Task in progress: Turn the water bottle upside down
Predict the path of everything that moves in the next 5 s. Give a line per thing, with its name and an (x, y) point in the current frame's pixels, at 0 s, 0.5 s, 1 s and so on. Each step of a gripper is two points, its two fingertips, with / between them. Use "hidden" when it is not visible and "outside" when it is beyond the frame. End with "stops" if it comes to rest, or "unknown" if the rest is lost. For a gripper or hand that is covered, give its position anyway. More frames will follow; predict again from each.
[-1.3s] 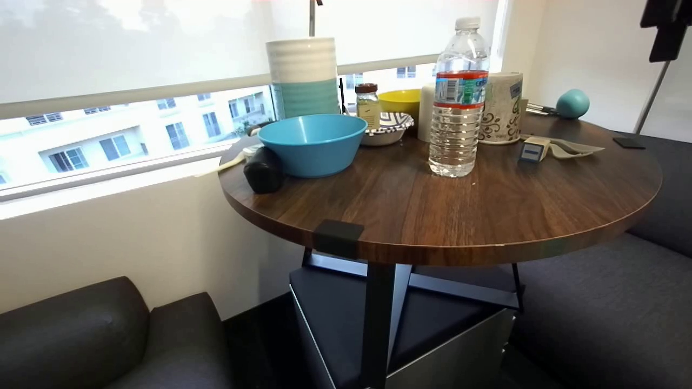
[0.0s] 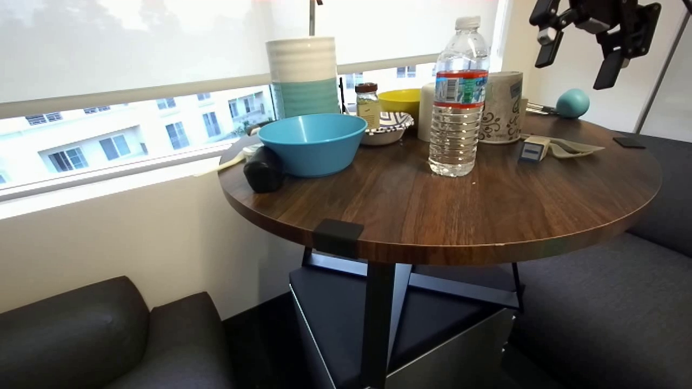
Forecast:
clear plastic water bottle: (458, 102) (458, 102) (458, 102) (459, 102) (461, 104) (462, 105) (463, 105) (464, 106) (463, 105) (470, 104) (481, 108)
gripper: (602, 89)/(547, 70) (569, 97)/(510, 72) (540, 105)/(479, 82) (520, 107)/(460, 87) (512, 111)/(448, 94) (510, 115)/(445, 100) (505, 125)/(439, 112) (490, 133)/(441, 123) (478, 130)/(445, 123) (479, 133)/(444, 124) (499, 138)/(462, 130)

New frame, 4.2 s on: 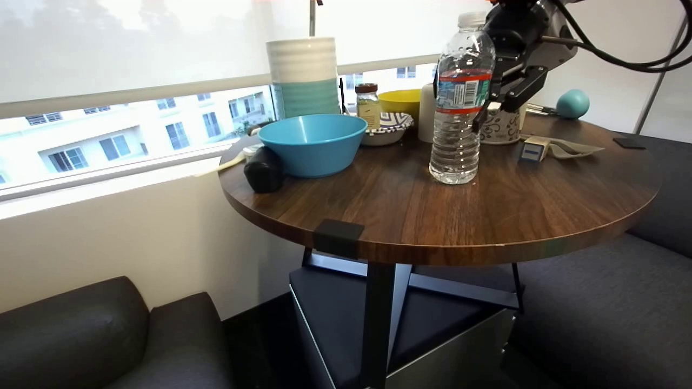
clear plastic water bottle: (462, 104) (475, 104) (485, 111) (479, 121) (482, 128) (487, 150) (487, 160) stops
gripper: (476, 131)/(443, 124) (487, 135)/(451, 127) (499, 139)/(464, 132) (475, 139)/(447, 132) (476, 142)/(448, 135) (510, 148)/(454, 137) (519, 141)/(458, 129) (513, 126)/(460, 111) (499, 140)/(448, 128) (487, 142)/(438, 133) (489, 143)/(441, 135)

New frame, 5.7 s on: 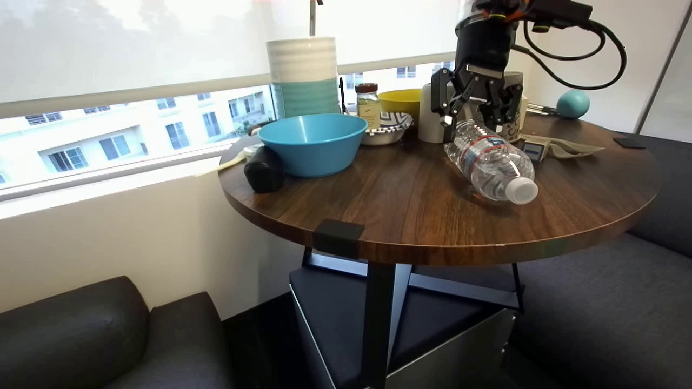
clear plastic water bottle: (489, 161) (489, 160) (484, 150) (473, 137) (458, 123) (444, 109) (438, 103) (439, 104) (434, 102) (425, 96) (416, 92)
gripper: (487, 150)/(451, 145) (481, 148)/(457, 144) (473, 135)/(450, 131) (456, 108)/(435, 103) (446, 83)/(429, 77) (436, 64)/(423, 56) (434, 67)/(422, 62) (432, 66)/(422, 62) (424, 56)/(418, 56) (417, 43)/(412, 44) (410, 46)/(406, 47)

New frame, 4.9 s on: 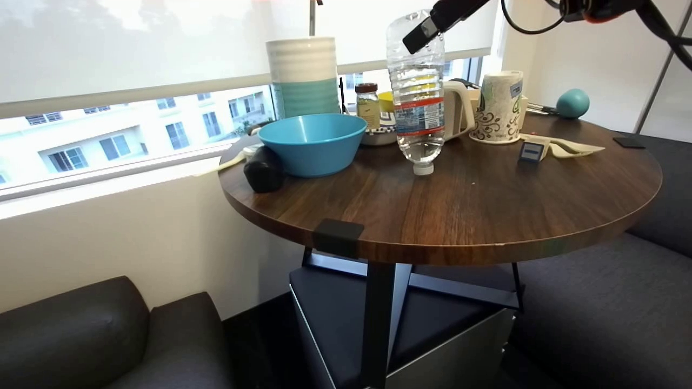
clear plastic water bottle: (417, 91) (408, 96) (404, 96) (408, 96) (413, 97) stops
gripper: (411, 45)/(407, 47) (401, 50)/(398, 52) (398, 50)/(395, 53) (404, 45)/(400, 50) (407, 41)/(404, 47) (414, 24)/(410, 32) (418, 16)/(416, 25) (422, 18)/(423, 28) (439, 16)/(447, 19) outside outside

